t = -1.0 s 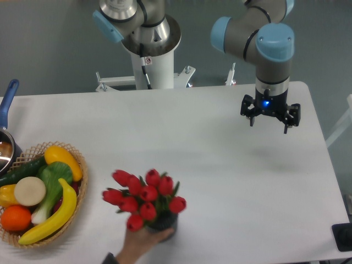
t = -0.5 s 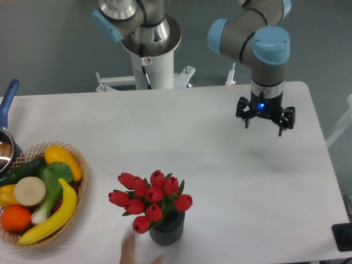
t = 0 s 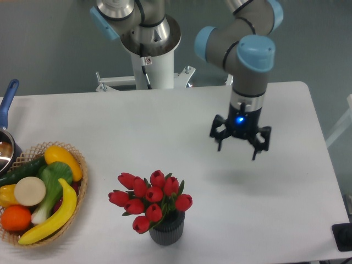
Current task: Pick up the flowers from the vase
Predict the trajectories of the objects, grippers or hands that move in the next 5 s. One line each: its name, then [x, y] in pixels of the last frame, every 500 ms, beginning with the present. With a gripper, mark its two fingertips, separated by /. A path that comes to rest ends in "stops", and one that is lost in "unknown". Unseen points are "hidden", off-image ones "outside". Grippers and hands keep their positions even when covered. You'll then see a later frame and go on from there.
red tulip bouquet: [152, 202] [152, 202] [152, 202] [154, 204] [159, 212] [161, 207] [168, 191] [197, 184] [210, 170] [256, 161] [259, 150]
gripper: [250, 158]/[219, 149] [212, 187]/[180, 170] [196, 195]/[166, 173] [182, 219]/[153, 193] [168, 216]/[166, 215] [170, 210]/[170, 210] [174, 192]/[174, 192] [198, 192]/[198, 192] [199, 178]/[199, 178] [244, 170]/[244, 170] [285, 144]/[285, 144]

